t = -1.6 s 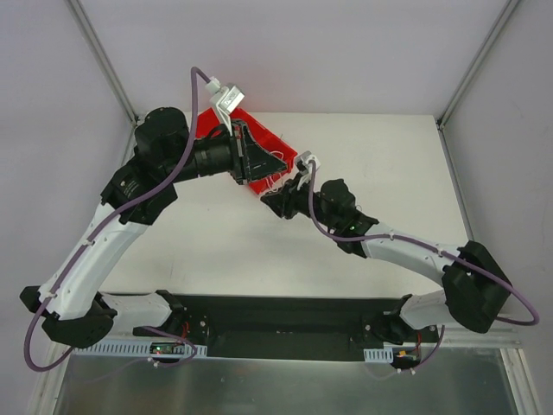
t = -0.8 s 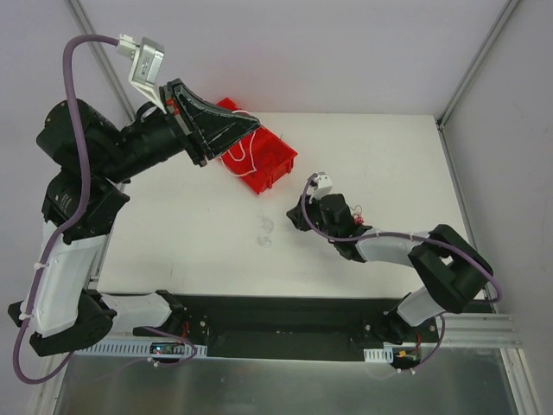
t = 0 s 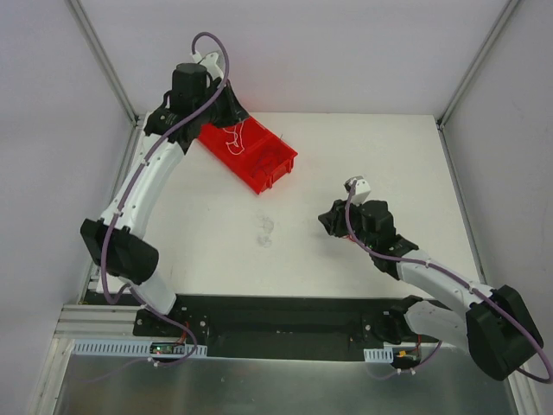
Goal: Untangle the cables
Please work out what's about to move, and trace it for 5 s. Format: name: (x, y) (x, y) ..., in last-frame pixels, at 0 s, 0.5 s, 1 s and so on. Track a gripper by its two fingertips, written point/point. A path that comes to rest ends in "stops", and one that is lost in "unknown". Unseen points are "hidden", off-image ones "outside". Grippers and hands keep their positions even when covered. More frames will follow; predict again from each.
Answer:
white cable: (234, 138) (233, 139) (232, 136) (234, 128) (236, 119) (240, 124) (242, 120) (244, 115) (245, 124) (245, 132) (245, 139)
robot's left gripper: (247, 114)/(248, 114) (243, 113)/(243, 113) (250, 116)/(250, 116) (246, 85)/(247, 84) (248, 89)/(249, 88) (252, 111)/(253, 111) (249, 116)/(250, 116) (255, 91)/(256, 90) (260, 103)/(261, 103) (249, 121)/(250, 120) (244, 135)/(251, 131)

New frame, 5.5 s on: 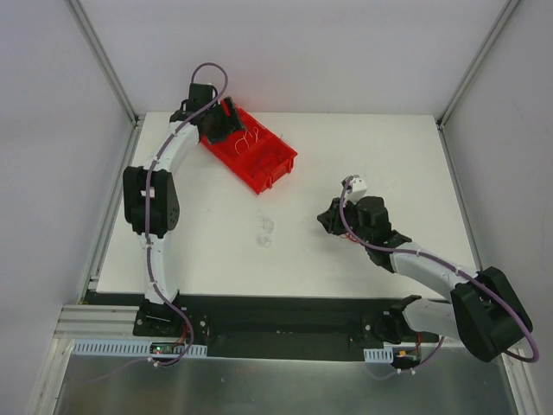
white cable: (265, 231) (265, 231) (265, 231) (267, 228) (284, 222) (290, 227) (291, 231) (290, 228) (288, 219) (275, 214) (266, 215)
robot's left gripper: (228, 138)/(246, 129) (263, 208)/(285, 210) (249, 215)/(271, 214) (261, 219)/(262, 219) (284, 207)/(285, 207) (291, 216)/(292, 216) (294, 220)/(295, 220) (298, 217)/(298, 217) (296, 211)/(297, 211) (280, 202)/(281, 203) (262, 195)/(263, 195)
robot's right gripper: (318, 216)/(323, 215) (315, 216)/(320, 215) (313, 218)/(317, 217) (307, 219)/(313, 217) (290, 227)/(299, 220) (296, 222)/(304, 217) (298, 223)/(304, 219) (297, 223)/(301, 220) (320, 206)/(321, 206) (333, 201)/(342, 201) (319, 210)/(339, 206)

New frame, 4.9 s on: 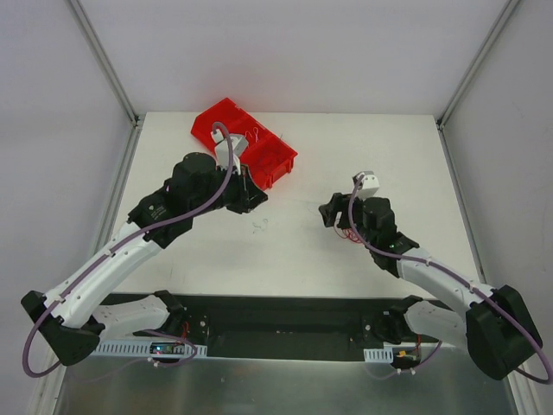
white cable: (270, 216) (253, 211) (235, 207) (239, 209) (249, 214) (253, 214) (256, 210) (253, 194) (250, 178) (246, 160) (237, 136)
robot's left gripper: (266, 194)/(266, 195) (245, 182)/(246, 182) (216, 173)/(217, 173) (229, 177)/(230, 177) (248, 193)/(248, 193) (252, 195)/(253, 195) (253, 194)/(254, 194) (250, 181)/(251, 181) (229, 157)/(230, 157) (225, 136)/(226, 136) (225, 109)/(225, 109)
robot's right gripper: (321, 206)/(341, 204) (289, 240)/(297, 225) (284, 244)/(295, 226) (303, 224)/(323, 212) (252, 221)/(261, 211) (247, 220)/(255, 216) (260, 229)/(262, 228) (280, 238)/(291, 233) (302, 243)/(321, 235) (310, 212)/(330, 205) (320, 217)/(341, 211)

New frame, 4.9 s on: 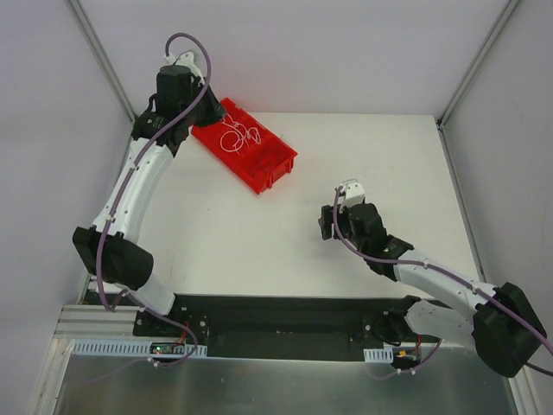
white cable: (237, 136) (235, 140) (238, 144) stops
shorter red cable: hidden (352, 231) (352, 231) (352, 231) (352, 231) (348, 231) (320, 240) (276, 254) (276, 255) (276, 252) (271, 234)
longer red cable: hidden (354, 229) (354, 229) (354, 229) (354, 229) (352, 230) (324, 240) (281, 256) (280, 257) (282, 253) (297, 240)
robot's left gripper: (224, 110)/(225, 110) (226, 117)/(227, 117) (237, 124)/(238, 124) (229, 129)/(247, 120) (225, 156)/(243, 147) (263, 224)/(281, 223) (263, 234)/(279, 233) (261, 235)/(272, 234) (255, 243)/(271, 243) (266, 247)/(267, 247) (241, 212)/(242, 212)
robot's right gripper: (320, 220)/(340, 213) (323, 214)/(344, 208) (323, 216)/(343, 211) (323, 216)/(343, 211) (328, 216)/(350, 212) (358, 217)/(374, 221) (306, 235)/(315, 233) (292, 250)/(301, 247) (281, 244)/(288, 241) (288, 241)/(288, 241) (335, 220)/(335, 220)

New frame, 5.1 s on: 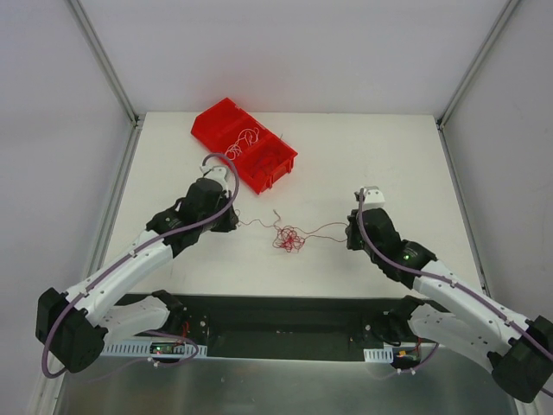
shorter red cable: (269, 228) (245, 202) (224, 209) (203, 217) (192, 221) (206, 212) (240, 224) (249, 224) (232, 204) (190, 180) (152, 186)
longer red cable: (302, 237) (324, 207) (329, 215) (334, 223) (341, 230) (346, 222) (341, 219) (340, 215) (339, 211) (322, 202) (326, 207)
robot's left gripper: (235, 218)/(236, 218) (172, 200)/(173, 199) (127, 202)/(128, 202) (65, 214)/(66, 213) (31, 211)/(32, 210) (22, 207)/(24, 206) (169, 190)/(170, 190) (176, 200)/(177, 200) (169, 179)/(170, 178) (58, 145)/(59, 145) (23, 141)/(25, 141)
robot's right gripper: (348, 229)/(348, 229) (402, 210)/(402, 210) (421, 221)/(421, 221) (439, 229)/(439, 229) (460, 236)/(460, 236) (463, 225)/(463, 225) (407, 201)/(411, 203) (307, 218)/(327, 203) (285, 228)/(297, 214) (320, 192)/(321, 192) (367, 197)/(367, 197)

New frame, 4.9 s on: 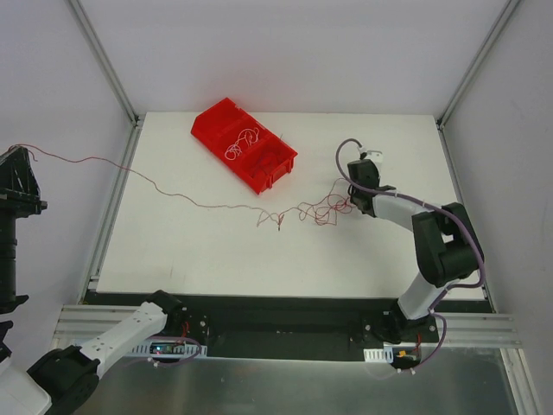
shorter red cable: (154, 185) (139, 190) (139, 195) (138, 199) (137, 202) (144, 192) (136, 188) (109, 214) (145, 209) (181, 204) (206, 201)
longer red cable: (324, 207) (339, 208) (314, 220) (289, 231) (271, 239) (284, 233) (329, 219) (370, 214) (375, 217) (380, 220) (383, 221)
robot's left gripper: (20, 143)/(21, 142) (7, 148)/(9, 147) (39, 145)/(41, 144) (42, 144)/(43, 144) (40, 145)/(41, 144) (34, 147)/(35, 147) (18, 158)/(19, 157) (53, 154)/(55, 153) (134, 130)/(135, 130) (173, 149)/(174, 149) (208, 181)/(209, 181)
robot's right gripper: (364, 196)/(364, 196) (411, 197)/(411, 197) (333, 192)/(357, 186) (261, 223)/(273, 205) (228, 232)/(238, 217) (236, 223)/(236, 223) (348, 179)/(348, 179) (395, 167)/(395, 167) (374, 185)/(393, 188) (352, 194)/(372, 195) (329, 205)/(347, 205)

